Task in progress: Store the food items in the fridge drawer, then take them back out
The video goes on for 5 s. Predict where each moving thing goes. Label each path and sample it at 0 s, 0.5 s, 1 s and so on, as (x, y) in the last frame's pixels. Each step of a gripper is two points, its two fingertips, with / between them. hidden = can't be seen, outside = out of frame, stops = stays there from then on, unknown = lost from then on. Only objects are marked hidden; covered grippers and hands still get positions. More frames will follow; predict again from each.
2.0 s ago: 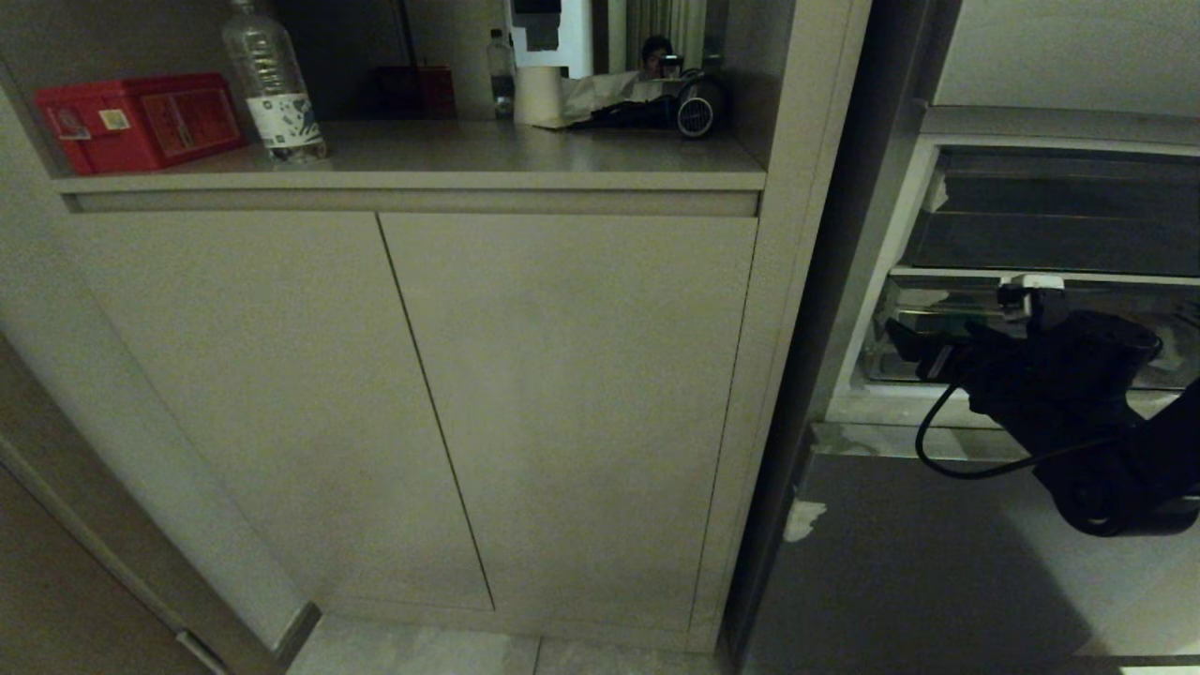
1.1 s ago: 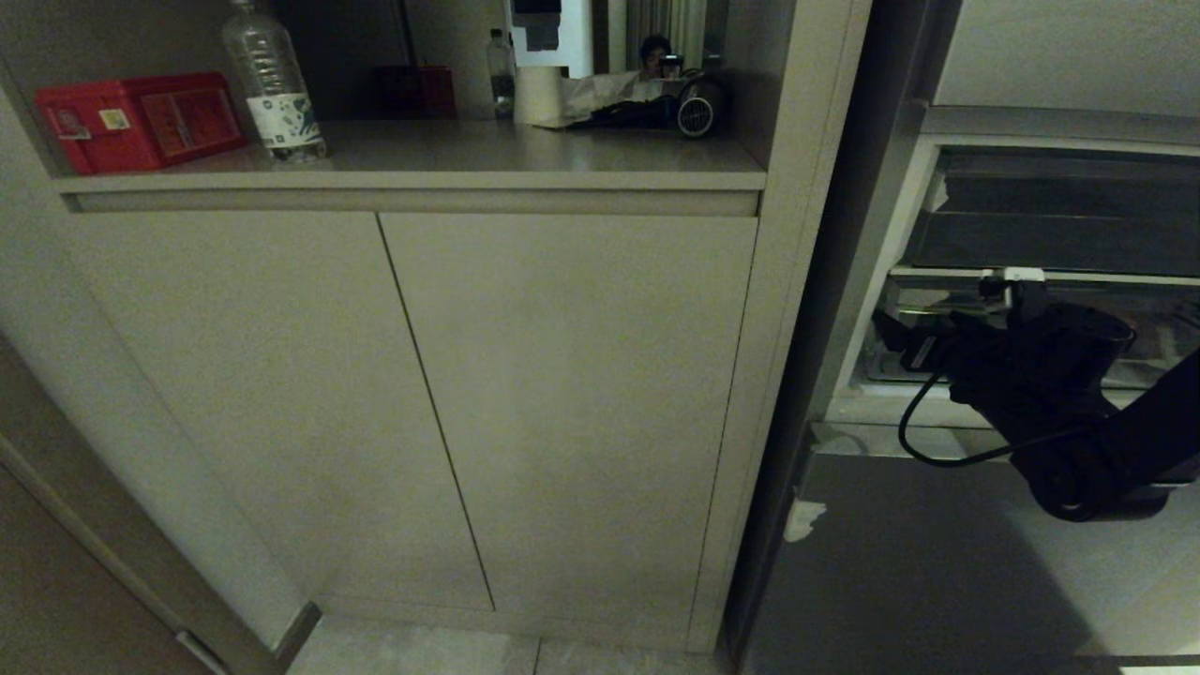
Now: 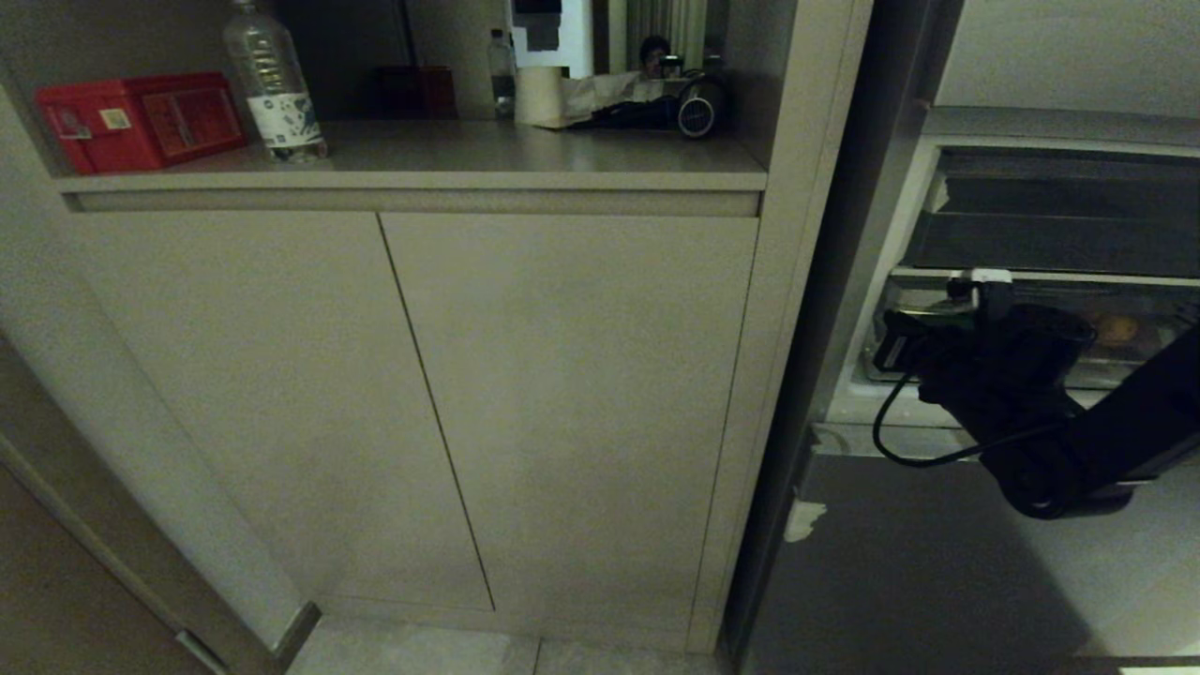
clear plastic fridge drawer: (1069, 336) (1075, 340) (1091, 351) (1093, 352) (1093, 352) (1093, 352) (1093, 352) (1093, 352) (1093, 352) (1093, 352) (1107, 366)
green drink can: (951, 323) (958, 330) (983, 358) (986, 362) (986, 362) (986, 362) (986, 362) (986, 362) (986, 362) (986, 362) (1003, 380)
brown potato: (1114, 330) (1125, 338) hidden hidden hidden (1161, 362) (1161, 362) (1161, 362) (1161, 362) (1163, 363) (1182, 380)
robot's right gripper: (881, 308)/(884, 308) (884, 311)/(887, 311) (921, 335)/(926, 335) (944, 371)/(1005, 374) (1009, 303)/(1107, 313) (1030, 271)/(1138, 281) (998, 274)/(1097, 279) (990, 291)/(1088, 295) (1018, 296)/(1124, 297) (1009, 304)/(1109, 305) (1015, 330)/(1118, 330)

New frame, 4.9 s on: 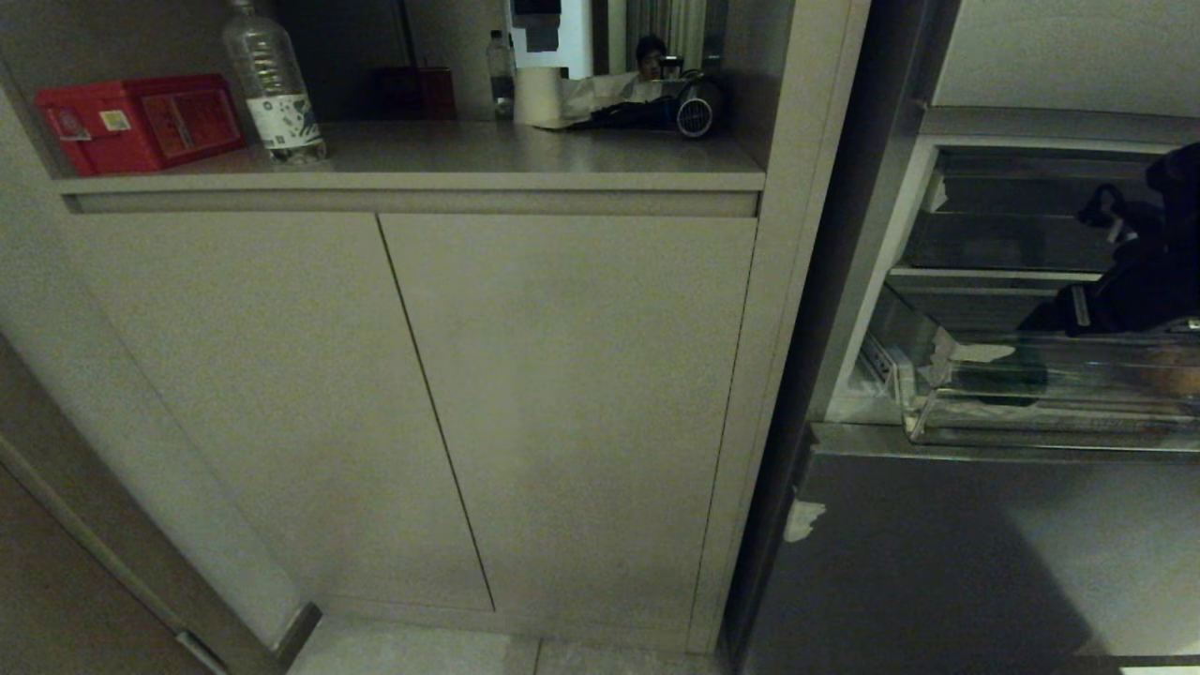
clear plastic fridge drawer: (1104, 364) (1122, 380) (1123, 381) (1123, 381) (1125, 382) (1127, 382) (1127, 383) (1127, 383) (1136, 389) (1147, 398) (1157, 404)
green drink can: (999, 377) (1029, 400) (1033, 403) (1033, 403) (1035, 405) (1037, 407) (1038, 405) (1037, 359) (1082, 347) (1138, 344) hidden
brown potato: (1179, 377) (1197, 400) hidden hidden hidden hidden hidden hidden hidden hidden hidden
robot's right gripper: (1012, 327)/(1114, 326) (1048, 352)/(1159, 352) (1018, 348)/(1123, 347) (980, 360)/(1076, 357) (969, 373)/(1062, 371) (973, 380)/(1066, 377) (989, 381)/(1047, 380) (989, 340)/(1047, 338) (1019, 310)/(1082, 307) (1092, 310)/(1168, 309) outside

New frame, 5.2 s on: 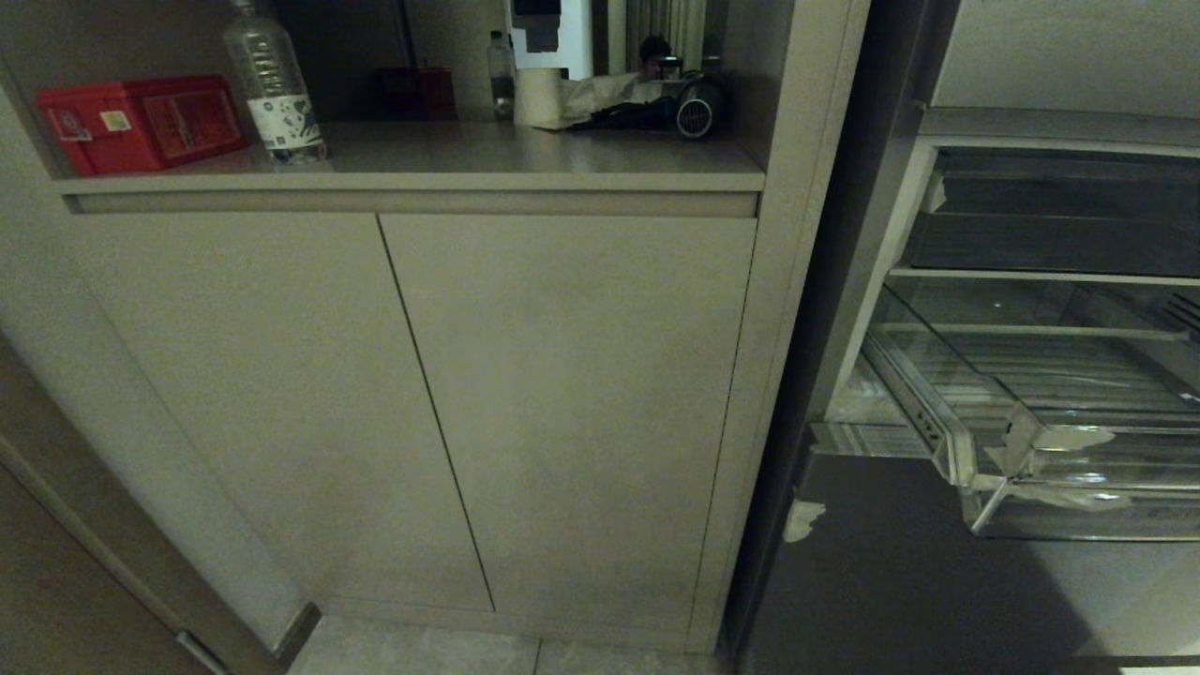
clear plastic fridge drawer: (1161, 407) (1119, 400) (982, 378) (761, 353) (583, 347) (551, 347) stops
brown potato: hidden hidden (1098, 378) (870, 326) (690, 308) (660, 306) stops

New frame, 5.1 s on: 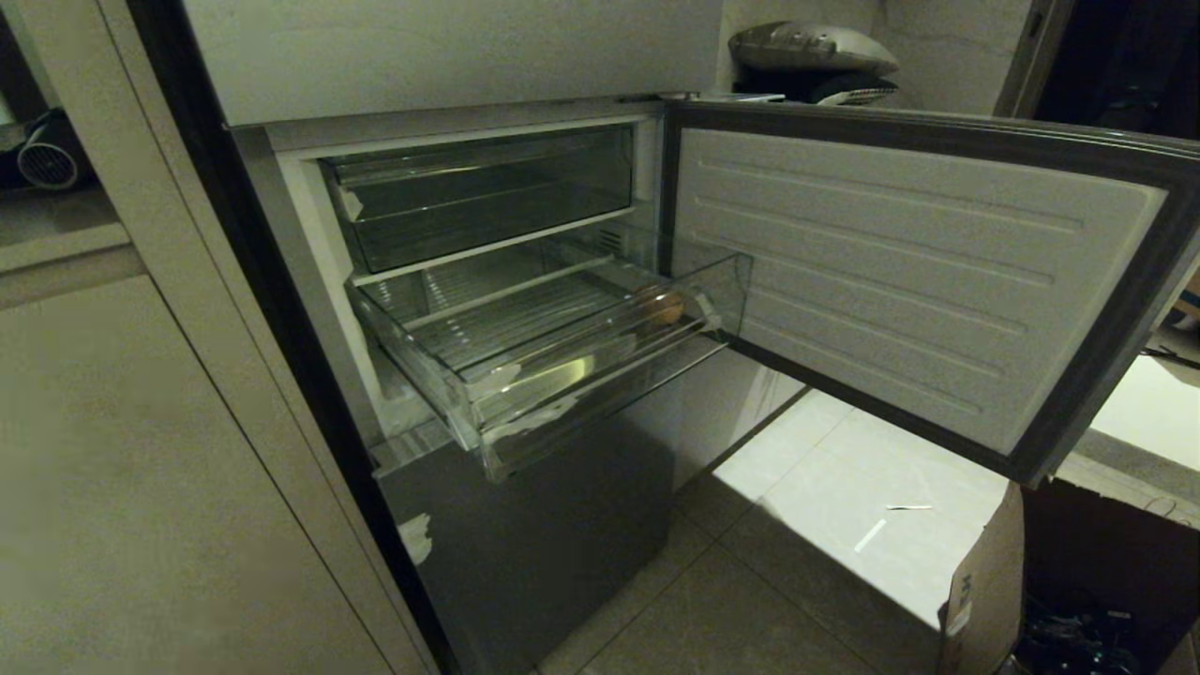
clear plastic fridge drawer: (551, 347) (549, 348) (547, 348) (555, 349) (692, 349) (891, 364) (1112, 402) (1140, 407) (1138, 407) (1138, 407) (1101, 406)
brown potato: (660, 306) (658, 306) (656, 306) (663, 306) (798, 317) (1000, 352) hidden hidden hidden hidden hidden

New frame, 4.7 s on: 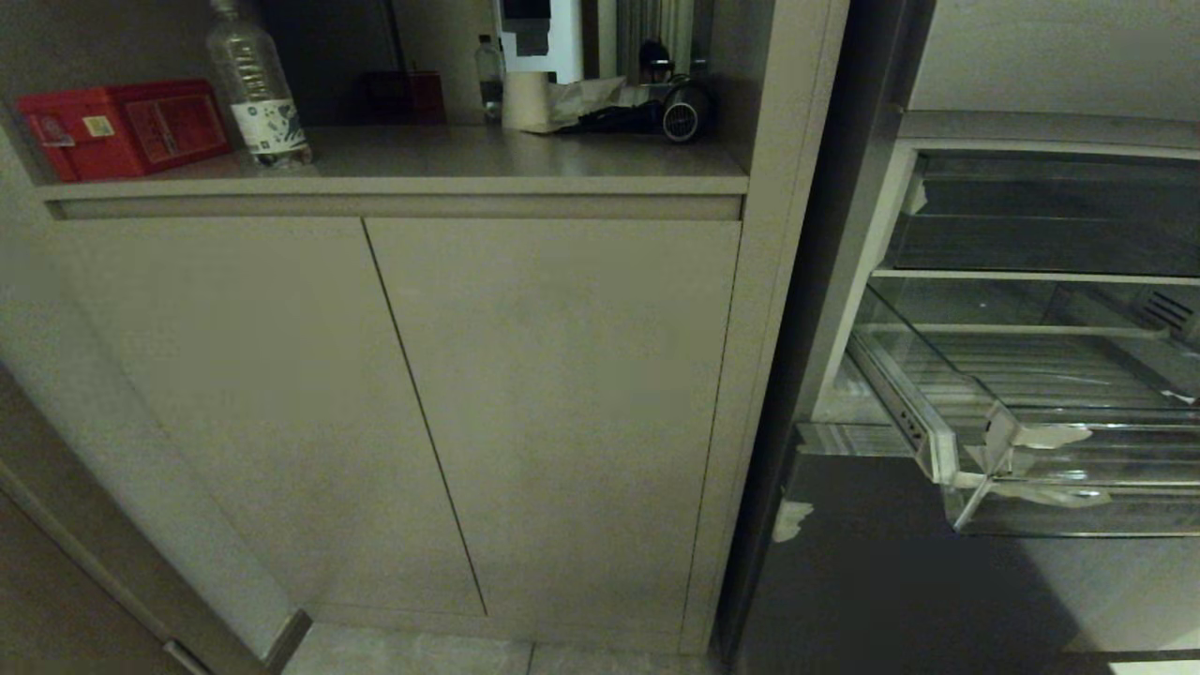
clear plastic fridge drawer: (1138, 407) (1082, 405) (1000, 406) (969, 408) stops
brown potato: hidden (1185, 426) (1135, 430) (1112, 434) stops
robot's right gripper: outside outside outside outside outside (1181, 316)/(1184, 316) (1142, 350)/(1145, 350) (1122, 355)/(1125, 354) (1110, 370)/(1112, 370) (1094, 382)/(1096, 381) (1058, 382)/(1126, 374)

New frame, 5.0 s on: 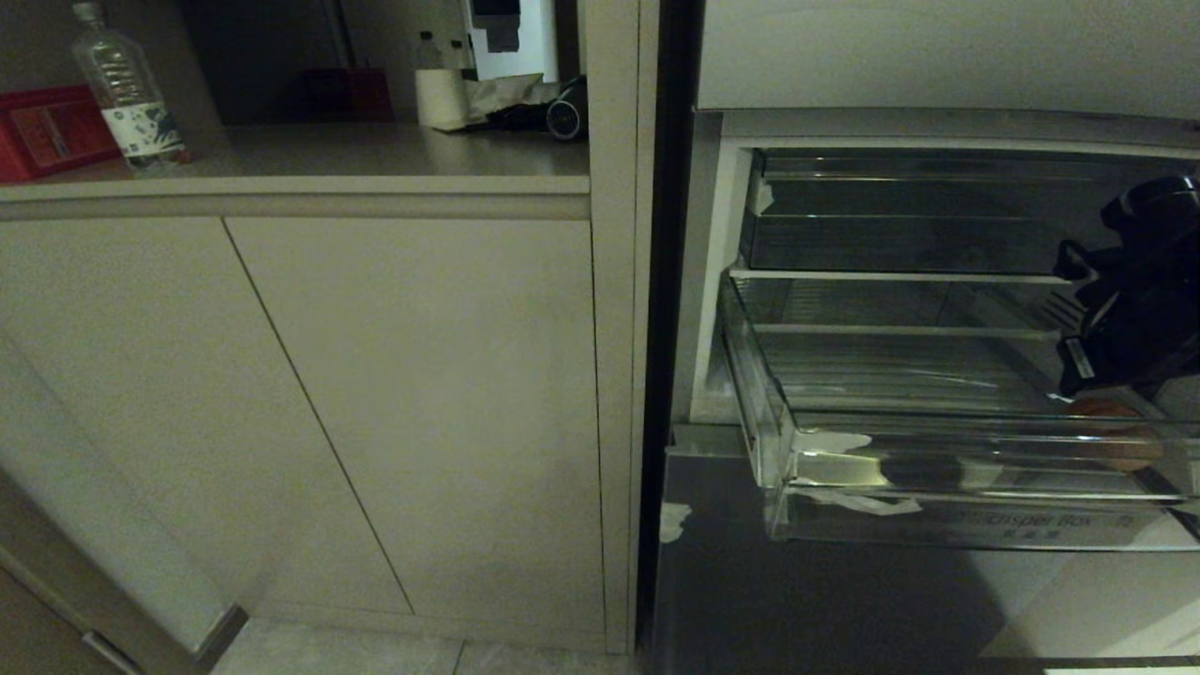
brown potato: (1110, 435) (1110, 435) (1112, 435) (1129, 438) (1142, 441) (1129, 428) (1116, 400) (1121, 372) (1139, 353) hidden hidden
robot's right gripper: (1058, 382)/(1126, 374) (1038, 394)/(1133, 381) (1034, 410)/(1139, 396) (1043, 422)/(1150, 409) (1064, 427)/(1125, 419) (1054, 409)/(1112, 401) (1063, 379)/(1122, 373) (1063, 344)/(1123, 340) (1087, 319)/(1150, 321) (1173, 269)/outside outside

